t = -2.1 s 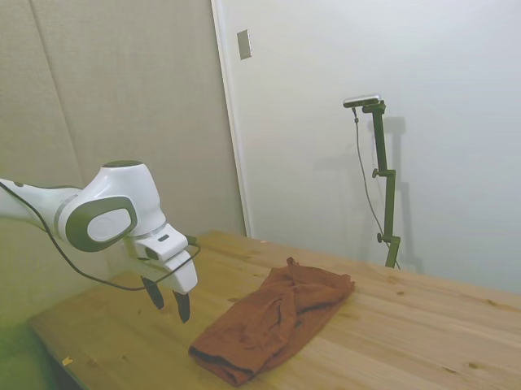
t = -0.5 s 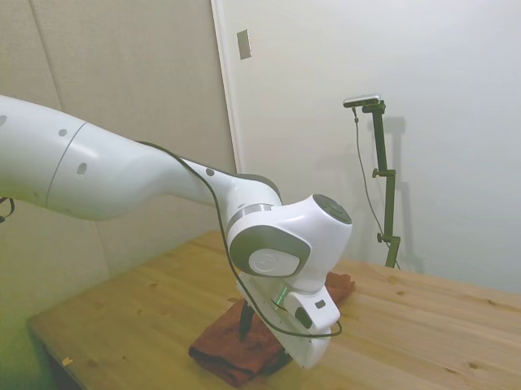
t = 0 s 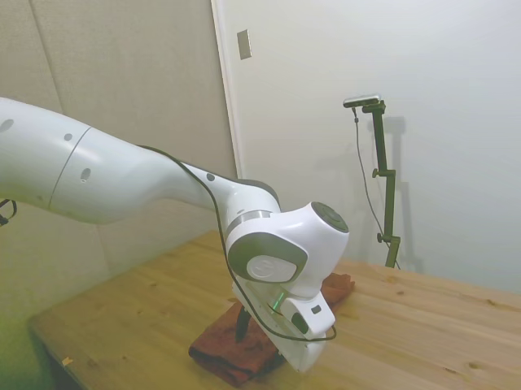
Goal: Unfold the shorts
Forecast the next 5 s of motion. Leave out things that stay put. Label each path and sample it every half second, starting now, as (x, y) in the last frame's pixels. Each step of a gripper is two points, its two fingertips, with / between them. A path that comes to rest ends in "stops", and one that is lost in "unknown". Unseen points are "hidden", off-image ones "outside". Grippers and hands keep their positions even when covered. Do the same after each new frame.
rust-brown shorts: (272, 320) (272, 320) (271, 320) (268, 318) (259, 319) (251, 322) (246, 325) stops
gripper: (264, 376)/(240, 342) (257, 371)/(243, 351) (252, 352)/(250, 349) (233, 310)/(233, 310) (186, 290)/(186, 290) (159, 315)/(159, 315) (143, 327)/(135, 325) (193, 291)/(174, 285) (296, 286)/(273, 273) (313, 309)/(301, 292) (306, 312)/(296, 296)

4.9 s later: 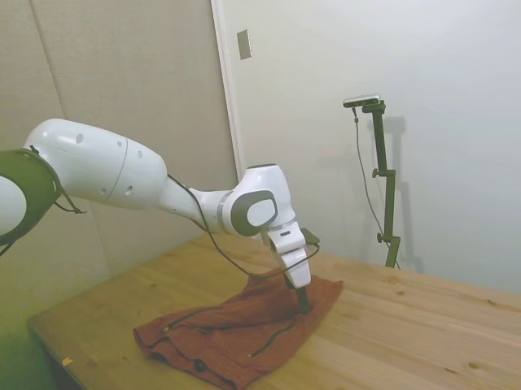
rust-brown shorts: (246, 326) (246, 326) (246, 326) (246, 325) (246, 319) (245, 318) (243, 315) (242, 314) (240, 312) stops
gripper: (307, 312)/(297, 296) (302, 309)/(296, 299) (300, 306)/(298, 302) (295, 287)/(295, 287) (274, 255)/(274, 255) (266, 250)/(266, 250) (253, 245)/(253, 245) (243, 245)/(243, 245) (234, 244)/(234, 244) stops

